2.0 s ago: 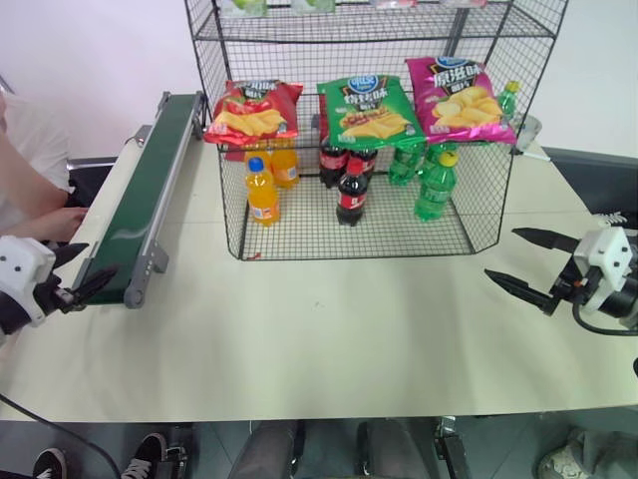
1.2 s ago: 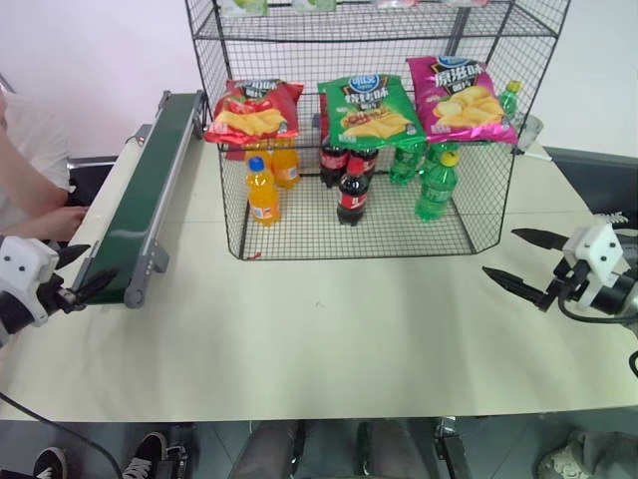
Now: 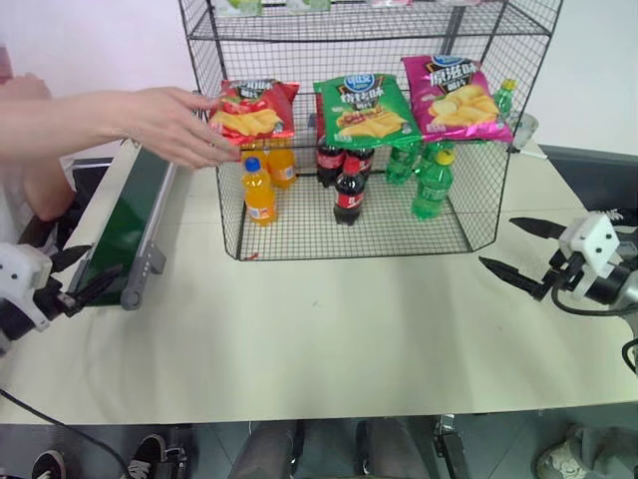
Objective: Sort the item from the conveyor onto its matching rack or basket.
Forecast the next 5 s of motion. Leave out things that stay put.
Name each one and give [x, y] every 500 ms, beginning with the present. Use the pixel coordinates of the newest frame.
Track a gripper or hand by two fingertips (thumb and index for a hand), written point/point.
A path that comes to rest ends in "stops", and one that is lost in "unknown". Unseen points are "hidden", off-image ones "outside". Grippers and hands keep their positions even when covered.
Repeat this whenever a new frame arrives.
red chip bag: [249, 112] [245, 80] [118, 79] [169, 98] [159, 122] [148, 145] [135, 175] [122, 208] [108, 242] [101, 269] [89, 260]
left gripper: [92, 245]/[123, 266] [92, 241]/[124, 263] [96, 245]/[127, 272] [93, 247]/[126, 267] [93, 253]/[126, 278] [59, 272]/[92, 300] [48, 287]/[78, 311] [60, 286]/[88, 311] [72, 284]/[98, 311] [87, 281]/[105, 305] [90, 284]/[96, 292]
right gripper: [508, 220]/[478, 257] [490, 222]/[465, 262] [460, 226]/[436, 266] [361, 246]/[353, 297] [339, 254]/[331, 302] [340, 250]/[330, 296] stops
human hand on the right: [218, 102]/[240, 152] [202, 73]/[222, 82] [92, 54]/[105, 70] [155, 101]/[158, 121] [120, 116]/[118, 135] [58, 193]/[59, 203] [73, 213]/[75, 224] [74, 215]/[77, 226] [75, 218]/[79, 228] [75, 221]/[78, 231] [67, 221]/[72, 232]

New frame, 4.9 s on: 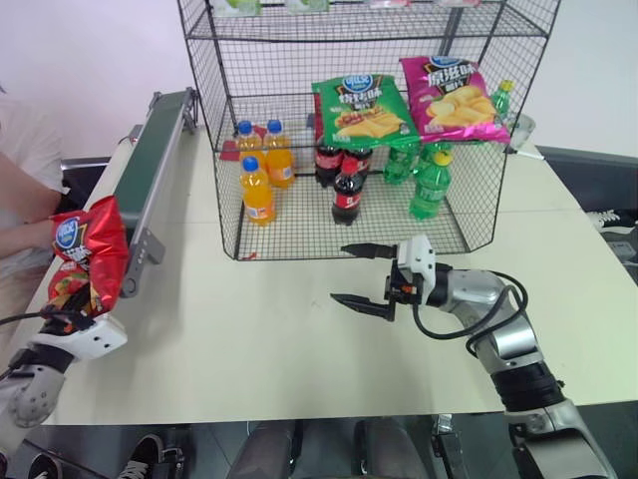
red chip bag: [89, 258] [90, 266] [105, 277] [99, 273] [90, 258] [117, 218] [205, 153] [248, 123] [270, 88] [264, 82] [258, 94]
green conveyor belt: [135, 192] [134, 198] [141, 200] [143, 201] [144, 200] [145, 200] [148, 199] [151, 199] [147, 200] [142, 201] [140, 201]
left gripper: [90, 283]/[96, 291] [92, 288]/[97, 295] [83, 284]/[109, 311] [88, 284]/[102, 299] [85, 269]/[89, 277] [111, 224]/[114, 233] [197, 160]/[199, 170] [247, 124]/[249, 132] [272, 80]/[274, 88] [259, 78]/[262, 86] [246, 98]/[249, 105]
right gripper: [340, 249]/[330, 295] [341, 249]/[331, 295] [343, 249]/[333, 295] [344, 249]/[334, 294] [355, 245]/[345, 289] [389, 222]/[375, 268] [395, 193]/[370, 237] [389, 181]/[357, 224] [384, 183]/[351, 225] [388, 189]/[356, 229] [389, 190]/[358, 230]
human hand on the right: [68, 222]/[73, 233] [66, 221]/[71, 232] [69, 221]/[72, 229] [70, 220]/[72, 228] [71, 219]/[74, 228] [72, 219]/[75, 228] [76, 218]/[78, 226] [80, 216]/[81, 224] [75, 218]/[76, 226] [70, 219]/[72, 227] [68, 219]/[70, 227]

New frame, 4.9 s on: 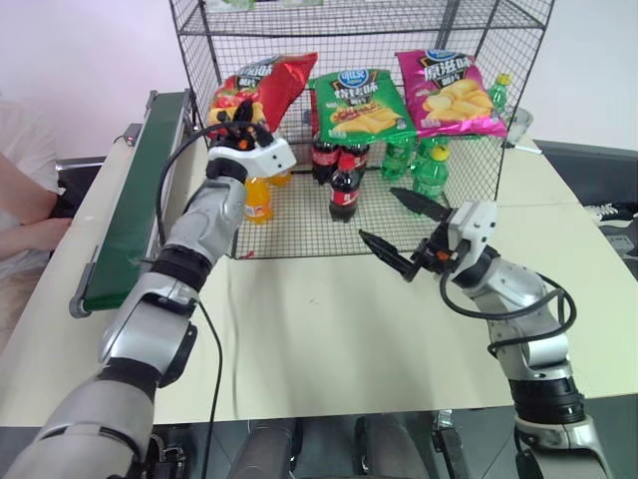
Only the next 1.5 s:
red chip bag: [260, 94] [249, 95] [244, 101] [251, 98]
left gripper: [247, 100]/[250, 107] [241, 91]/[244, 98] [235, 94]/[242, 100] [219, 84]/[258, 117]

